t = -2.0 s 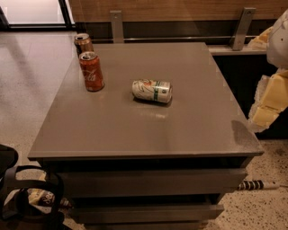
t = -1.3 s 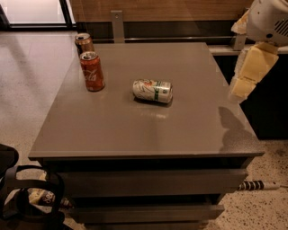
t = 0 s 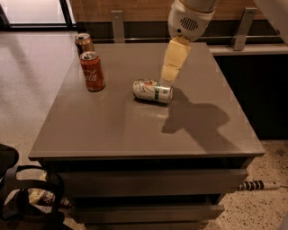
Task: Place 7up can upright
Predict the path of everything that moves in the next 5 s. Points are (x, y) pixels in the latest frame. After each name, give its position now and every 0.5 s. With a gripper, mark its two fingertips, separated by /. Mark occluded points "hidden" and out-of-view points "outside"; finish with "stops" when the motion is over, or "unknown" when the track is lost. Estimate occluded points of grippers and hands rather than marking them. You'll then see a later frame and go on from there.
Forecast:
robot gripper with yellow fingers: (166, 85)/(173, 44) (159, 87)/(166, 49) (153, 90)/(159, 53) (148, 95)/(155, 58) (143, 100)/(151, 64) (143, 104)/(151, 67) (145, 107)/(153, 72) (145, 109)/(154, 74) (144, 110)/(153, 75) (144, 107)/(152, 79) (146, 102)/(151, 84)

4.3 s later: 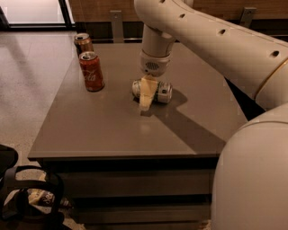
white and green 7up can: (152, 91) (152, 91) (154, 89) (162, 82) (178, 69) (190, 61) (187, 58) (180, 57) (171, 61) (157, 61) (148, 66)
robot gripper with yellow fingers: (144, 109)/(153, 77) (145, 104)/(151, 82) (147, 100)/(153, 82) (154, 93)/(160, 75) (170, 80)/(174, 62) (180, 71)/(184, 52) (178, 67)/(181, 48) (172, 66)/(174, 47) (162, 71)/(165, 49) (148, 70)/(152, 49) (139, 74)/(143, 55)

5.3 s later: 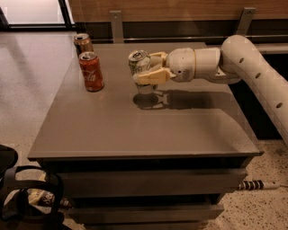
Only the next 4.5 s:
white and green 7up can: (143, 72) (140, 81) (139, 84) stops
robot gripper with yellow fingers: (135, 79)/(139, 60) (131, 86)/(135, 69) (130, 89)/(135, 73) (130, 89)/(134, 72) (130, 89)/(134, 72) (129, 88)/(134, 72) (129, 88)/(134, 72) (129, 89)/(134, 71) (131, 94)/(135, 69) (133, 99)/(136, 66)

